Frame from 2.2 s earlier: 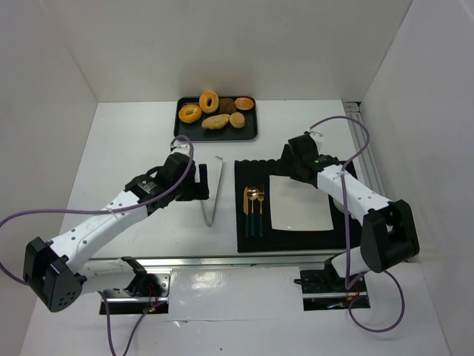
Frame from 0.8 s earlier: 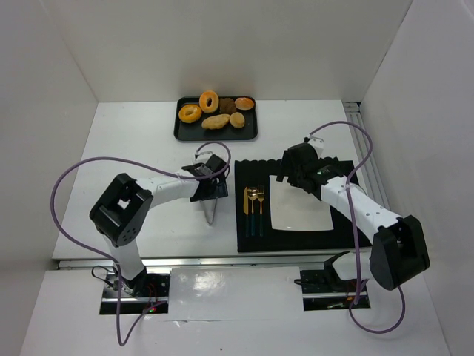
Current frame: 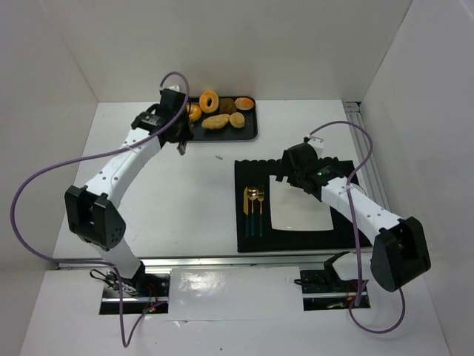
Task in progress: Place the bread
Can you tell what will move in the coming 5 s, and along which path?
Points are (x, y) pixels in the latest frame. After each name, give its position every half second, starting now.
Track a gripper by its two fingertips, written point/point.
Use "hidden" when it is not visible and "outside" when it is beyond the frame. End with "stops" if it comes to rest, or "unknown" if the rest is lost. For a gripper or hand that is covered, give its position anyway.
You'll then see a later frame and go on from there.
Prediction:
metal tongs: (182, 129) (192, 113) (194, 104) (196, 104) (198, 104) (197, 110) (194, 121) (193, 117) (195, 106) stops
robot's left gripper: (184, 138)/(190, 136) (193, 120)/(200, 118) (189, 109)/(199, 108) (191, 107)/(201, 106) (190, 107)/(201, 107) (190, 110)/(200, 110) (189, 120)/(199, 120) (188, 118)/(199, 119) (189, 109)/(200, 110) stops
robot's right gripper: (282, 175)/(307, 182) (281, 176)/(306, 182) (279, 175)/(303, 181) (278, 176)/(302, 182) (277, 178)/(301, 183) stops

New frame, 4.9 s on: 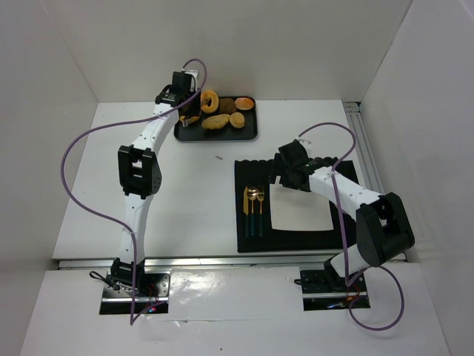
metal tongs: (195, 108) (193, 109) (194, 109) (217, 133) (252, 185) (275, 200) (260, 184) (192, 131) (183, 124) stops
pale orange bagel: (209, 102) (208, 100) (211, 97) (238, 120) (283, 176) (303, 198) (306, 202) stops
robot's left gripper: (190, 112)/(198, 113) (190, 116)/(196, 116) (187, 104)/(192, 104) (212, 128)/(218, 129) (254, 199)/(259, 202) (269, 203)/(278, 208) (261, 186)/(274, 192) (177, 135)/(190, 131) (177, 134)/(187, 126) (179, 133)/(189, 124) (180, 127)/(183, 124)
robot's right gripper: (275, 181)/(298, 186) (274, 180)/(298, 186) (274, 180)/(298, 186) (288, 149)/(313, 157) (333, 144)/(360, 159) (335, 150)/(361, 165) (328, 151)/(355, 166) (311, 150)/(338, 162) (303, 148)/(330, 159) stops

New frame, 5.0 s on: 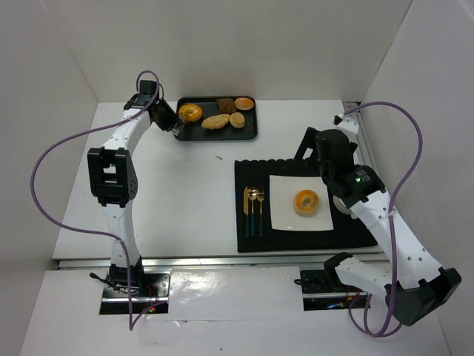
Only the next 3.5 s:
metal tongs: (181, 122) (187, 119) (243, 173) (254, 189) (246, 183) (222, 164) (195, 173) (201, 179)
golden orange bagel: (190, 113) (204, 101) (276, 162) (285, 180) (286, 186) (283, 188) stops
robot's left gripper: (180, 127)/(183, 124) (183, 122)/(187, 119) (239, 180)/(244, 180) (251, 191)/(256, 192) (250, 187)/(263, 190) (212, 164)/(224, 165) (185, 180)/(204, 179) (184, 161)/(208, 158)
robot's right gripper: (301, 150)/(328, 159) (305, 148)/(332, 159) (316, 147)/(343, 160) (316, 148)/(343, 161) (315, 148)/(342, 161) (315, 148)/(342, 161) (307, 152)/(334, 163) (289, 163)/(315, 171)

